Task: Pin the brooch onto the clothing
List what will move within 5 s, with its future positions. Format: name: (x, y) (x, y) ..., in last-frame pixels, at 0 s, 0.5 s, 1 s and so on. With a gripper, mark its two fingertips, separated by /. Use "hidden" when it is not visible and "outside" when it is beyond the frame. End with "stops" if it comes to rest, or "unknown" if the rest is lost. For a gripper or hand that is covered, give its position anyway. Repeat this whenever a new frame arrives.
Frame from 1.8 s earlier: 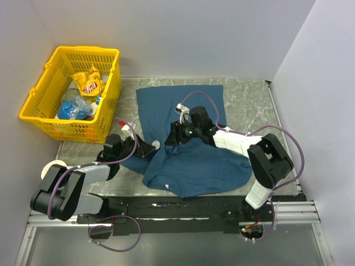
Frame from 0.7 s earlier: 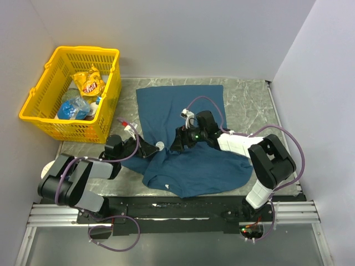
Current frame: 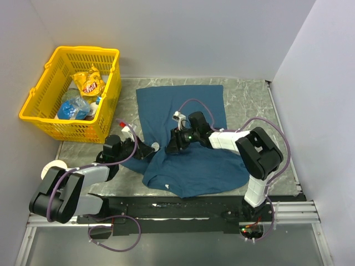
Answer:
robot's right gripper: (165, 151)/(170, 148) (164, 148)/(167, 146) (163, 150)/(166, 148) (164, 148)/(164, 148) (164, 148)/(164, 148) (163, 147)/(163, 147) (163, 147)/(163, 147) (164, 147)/(171, 143) (167, 137)/(177, 131) (166, 145)/(171, 142) (164, 149)/(168, 147)

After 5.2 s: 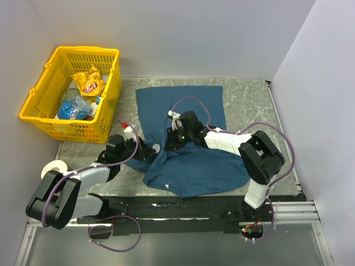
round white brooch: (156, 148) (157, 147) (155, 146) (156, 145) (157, 144) (159, 144) (158, 144) (159, 145) (161, 144) (163, 145) (166, 146)
robot's left gripper: (155, 150)/(155, 150) (156, 150)/(156, 150) (153, 149)/(153, 149) (155, 148)/(156, 148) (157, 147)/(157, 147) (159, 147)/(159, 147) (158, 148)/(158, 148) (160, 149)/(160, 149) (163, 148)/(163, 148) (164, 148)/(164, 149) (167, 147)/(167, 147)
robot's right gripper: (165, 149)/(166, 148) (163, 147)/(163, 147) (163, 146)/(163, 146) (162, 146)/(162, 146) (161, 145)/(161, 145) (161, 145)/(161, 145) (162, 145)/(162, 145) (163, 146)/(163, 146) (164, 145)/(164, 145) (165, 146)/(173, 141) (163, 141)/(175, 133)

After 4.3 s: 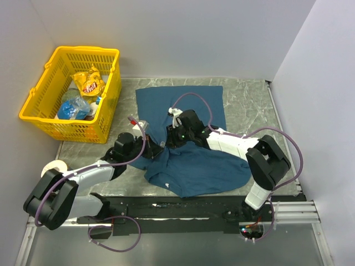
robot's right gripper: (165, 146)/(169, 143) (166, 144)/(178, 136) (163, 138)/(176, 129) (174, 141)/(183, 131) (177, 145)/(183, 135) (173, 149)/(178, 139) (171, 150)/(173, 142) (168, 148)/(170, 141) (170, 149)/(172, 139) stops

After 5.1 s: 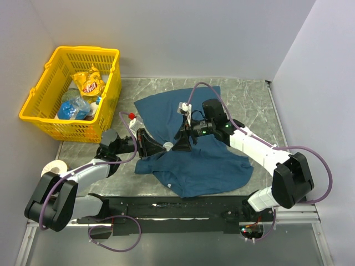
robot's right gripper: (172, 148)/(174, 138) (171, 149)/(173, 138) (170, 149)/(172, 138) (169, 147)/(171, 137) (165, 147)/(166, 138) (164, 145)/(166, 132) (176, 147)/(179, 134) (175, 148)/(179, 138) (173, 147)/(177, 136) (170, 148)/(173, 137) (168, 147)/(171, 139)

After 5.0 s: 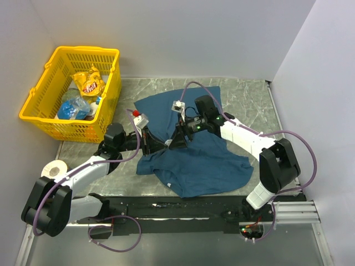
round white brooch: (169, 143) (168, 142) (167, 142) (167, 141) (166, 140) (165, 139) (164, 137) (162, 134) stops
robot's left gripper: (168, 146)/(168, 146) (167, 146)/(167, 146) (166, 145)/(166, 145) (166, 145)/(166, 145) (165, 143)/(165, 144) (165, 142)/(165, 142) (163, 140)/(165, 142) (159, 141)/(163, 145) (153, 138)/(157, 142) (157, 135)/(160, 138) (159, 134)/(161, 136)
robot's right gripper: (168, 147)/(170, 139) (168, 146)/(169, 142) (167, 145)/(168, 143) (167, 145)/(167, 143) (166, 143)/(166, 142) (164, 141)/(165, 140) (164, 140)/(164, 139) (162, 136)/(162, 135) stops

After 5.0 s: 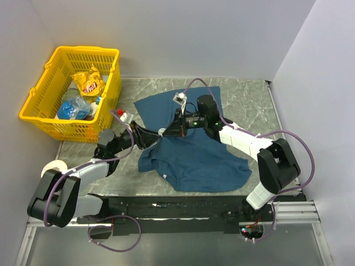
round white brooch: (162, 132) (163, 131) (163, 131) (163, 132) (162, 133) (161, 134) (160, 135) (159, 134) (157, 133) (155, 133) (154, 134)
robot's left gripper: (159, 134)/(161, 136) (161, 132)/(161, 133) (161, 133)/(161, 133) (161, 135)/(161, 135) (160, 135)/(160, 135) (159, 137)/(159, 137) (159, 138)/(159, 138) (158, 136)/(158, 136) (155, 135)/(155, 135) (153, 136)/(153, 136) (155, 141)/(155, 141)
robot's right gripper: (163, 134)/(163, 133) (163, 134)/(163, 133) (163, 133)/(163, 133) (163, 135)/(163, 134) (162, 135)/(163, 135) (162, 137)/(162, 136) (161, 137)/(161, 137) (160, 136)/(160, 135) (157, 133)/(158, 133) (156, 134)/(156, 133) (163, 121)/(165, 121)

